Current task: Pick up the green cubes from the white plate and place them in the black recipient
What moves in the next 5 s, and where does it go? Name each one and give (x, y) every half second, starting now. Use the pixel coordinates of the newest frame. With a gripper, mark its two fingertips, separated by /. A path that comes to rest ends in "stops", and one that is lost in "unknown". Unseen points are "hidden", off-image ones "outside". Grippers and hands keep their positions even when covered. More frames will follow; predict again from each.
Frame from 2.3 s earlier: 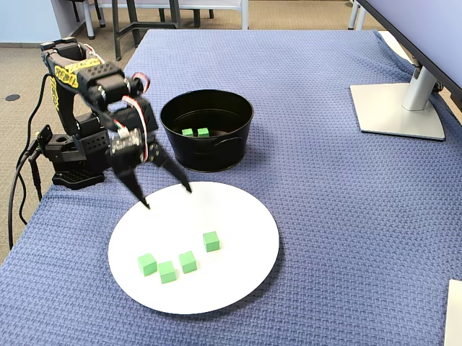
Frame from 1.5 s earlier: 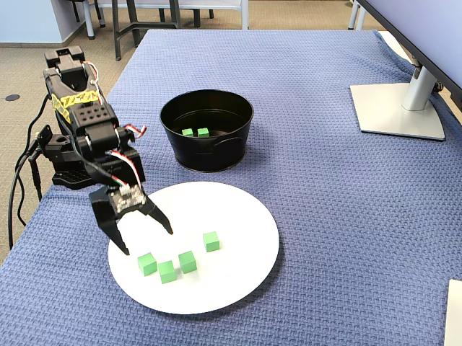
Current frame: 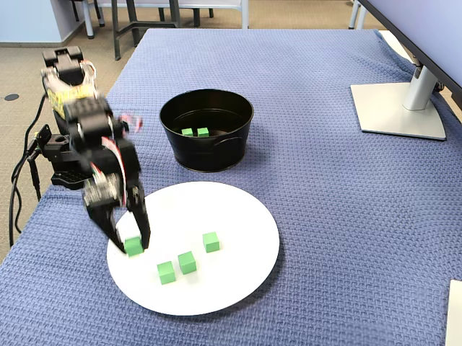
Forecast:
green cube: (134, 246) (167, 167) (195, 105) (203, 118) (217, 135) stops
gripper: (132, 260)/(135, 259) (175, 157)/(178, 155) (196, 108)/(198, 107) (197, 111)/(216, 102) (197, 136)/(218, 123) (177, 213)/(195, 209) (190, 234)/(210, 227) (194, 245)/(214, 236) (200, 249)/(219, 240) (210, 242)/(227, 234) (209, 245)/(227, 237)

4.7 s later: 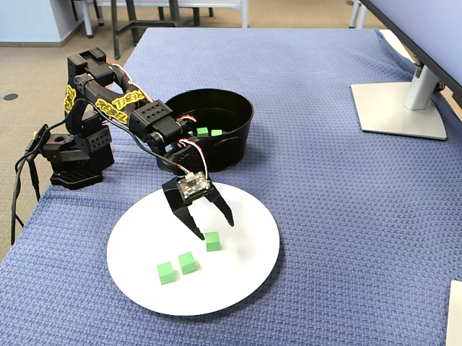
green cube: (212, 241) (211, 241) (209, 241) (198, 205) (191, 132) (205, 110) (209, 133) (208, 136) (206, 139) stops
gripper: (210, 242)/(227, 234) (208, 248)/(225, 241) (208, 249)/(211, 247) (197, 229)/(201, 228) (191, 141)/(194, 140) (202, 100)/(204, 98) (205, 104)/(228, 88) (194, 171)/(219, 157) (175, 227)/(203, 220) (174, 253)/(201, 242) (178, 260)/(204, 251)

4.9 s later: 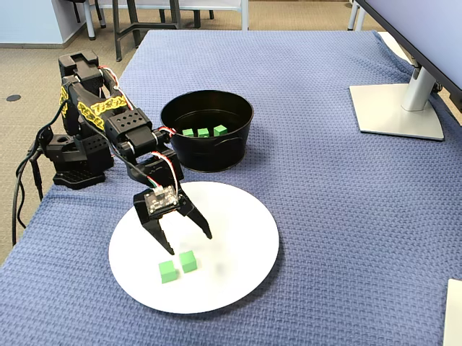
green cube: (188, 262) (188, 262) (188, 262) (186, 263) (178, 233) (181, 195) (194, 166) (206, 137) stops
gripper: (178, 259)/(203, 249) (179, 270)/(205, 261) (181, 273)/(205, 264) (181, 272)/(184, 271) (177, 254)/(180, 253) (185, 165)/(188, 164) (201, 104)/(203, 103) (202, 113)/(225, 98) (182, 206)/(212, 191) (154, 261)/(182, 250) (148, 277)/(173, 266)

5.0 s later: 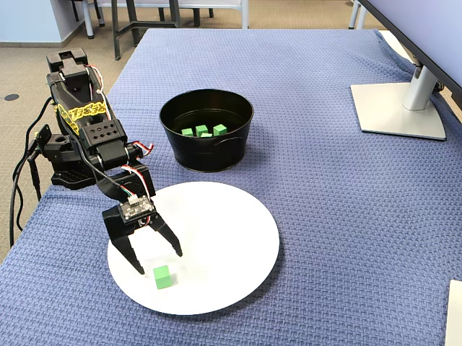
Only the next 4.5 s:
green cube: (162, 277) (159, 277) (156, 278) (153, 270) (154, 229) (179, 142) (187, 111) (204, 129) (208, 134) (208, 134)
gripper: (148, 277)/(173, 266) (145, 286)/(169, 277) (152, 291)/(167, 285) (153, 292)/(156, 290) (155, 239)/(158, 238) (182, 150)/(184, 149) (188, 112)/(190, 111) (189, 118)/(212, 105) (186, 118)/(204, 107) (165, 139)/(170, 136)

